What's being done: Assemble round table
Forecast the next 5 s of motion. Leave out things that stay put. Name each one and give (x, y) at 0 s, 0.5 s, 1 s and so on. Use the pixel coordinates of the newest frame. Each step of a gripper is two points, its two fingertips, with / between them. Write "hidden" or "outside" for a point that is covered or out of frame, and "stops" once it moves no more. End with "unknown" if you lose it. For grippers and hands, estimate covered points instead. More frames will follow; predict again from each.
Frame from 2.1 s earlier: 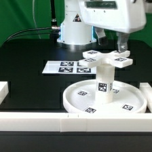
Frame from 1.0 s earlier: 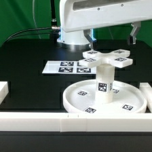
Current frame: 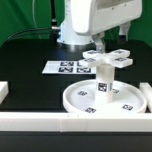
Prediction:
gripper: (104, 52)/(120, 44) (107, 53)/(113, 45) (109, 54)/(108, 46) (105, 58)/(103, 50) (106, 62)/(105, 53) (104, 66)/(104, 57) (104, 65)/(104, 58) (103, 65)/(105, 58) (103, 65)/(105, 58) (101, 65)/(109, 58) (98, 64)/(113, 59)

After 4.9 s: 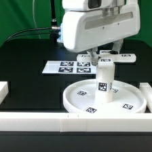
gripper: (98, 64)/(113, 59) (96, 63)/(115, 60) (97, 62)/(116, 62) (98, 61)/(114, 62) (102, 61)/(109, 64) (102, 56)/(114, 61) (102, 48)/(121, 49) (100, 48)/(128, 46) (99, 50)/(128, 45) (99, 50)/(123, 44) (101, 51)/(118, 45)

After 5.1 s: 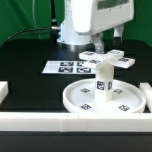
gripper: (103, 52)/(116, 45) (104, 52)/(110, 45) (110, 54)/(103, 48) (109, 59)/(101, 52) (109, 63)/(101, 55) (106, 62)/(101, 56) (102, 62)/(105, 56) (98, 61)/(111, 57) (96, 61)/(113, 58) (95, 60)/(114, 59) (96, 59)/(113, 60)

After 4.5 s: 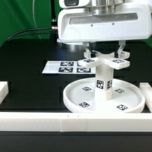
gripper: (95, 60)/(114, 59) (96, 59)/(113, 60) (100, 58)/(111, 61) (100, 57)/(111, 61) (100, 50)/(116, 54) (99, 50)/(127, 51) (98, 52)/(128, 49) (100, 54)/(123, 47) (103, 56)/(115, 48) (109, 56)/(108, 48) (111, 58)/(99, 52)

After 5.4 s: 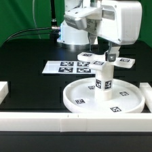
gripper: (109, 60)/(95, 53) (112, 61)/(98, 54) (111, 66)/(98, 57) (107, 64)/(100, 59) (103, 64)/(105, 59) (100, 63)/(111, 59) (97, 62)/(114, 60) (95, 62)/(114, 61) (96, 60)/(114, 62) (99, 60)/(112, 63) (101, 60)/(108, 63)

